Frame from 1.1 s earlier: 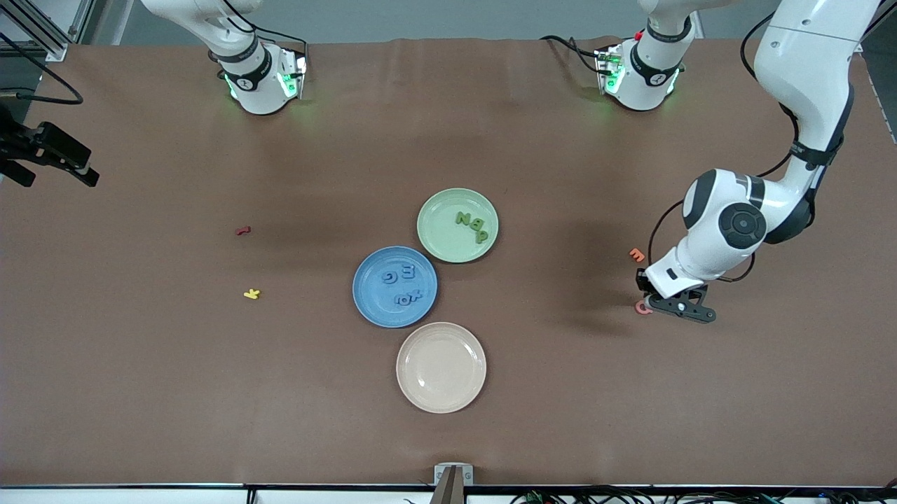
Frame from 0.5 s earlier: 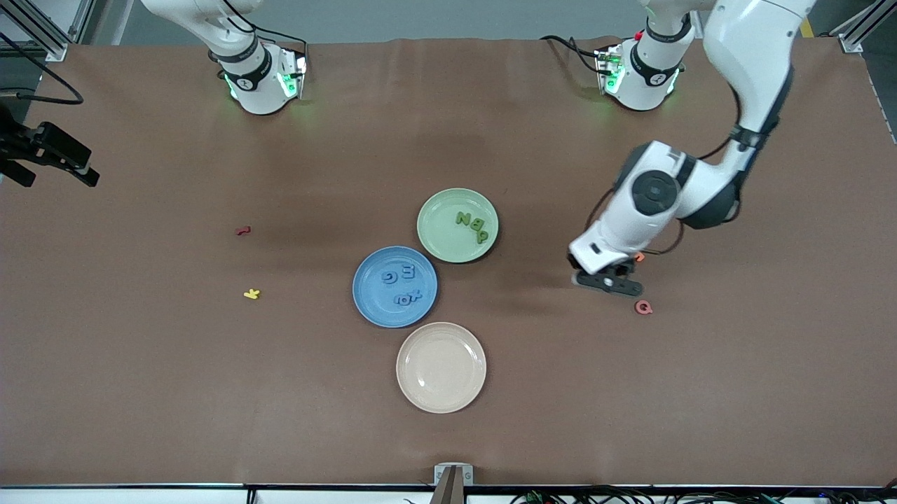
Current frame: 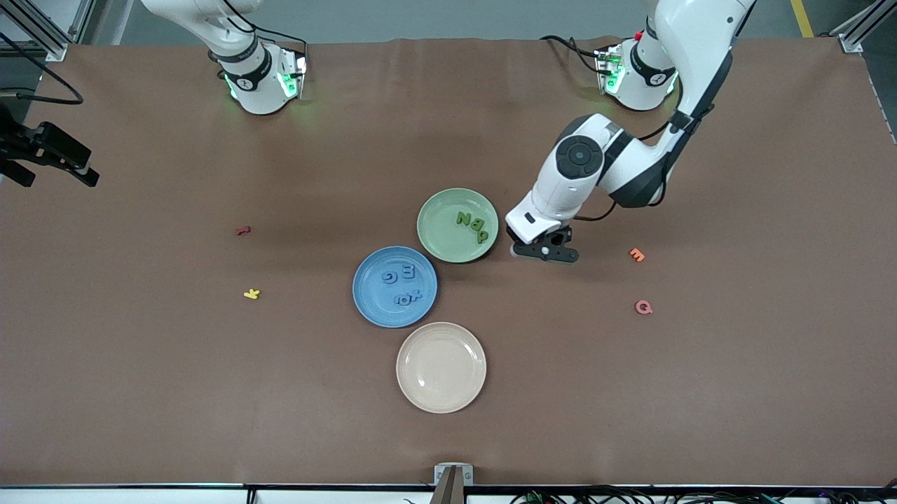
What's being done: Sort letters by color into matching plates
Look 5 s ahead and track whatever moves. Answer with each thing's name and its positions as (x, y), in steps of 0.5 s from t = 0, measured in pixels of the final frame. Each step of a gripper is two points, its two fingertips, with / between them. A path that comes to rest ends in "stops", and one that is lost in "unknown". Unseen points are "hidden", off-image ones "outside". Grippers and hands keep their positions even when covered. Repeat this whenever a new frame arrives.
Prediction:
robot's left gripper: (522, 246)/(533, 247) (481, 223)/(492, 225) (449, 212)/(460, 213) (427, 207)/(438, 207) (419, 210)/(452, 209) (480, 243)/(523, 241) (578, 259)/(625, 255) (664, 236)/(718, 228) (741, 194)/(800, 191) (762, 162)/(822, 160) (745, 139)/(807, 140)

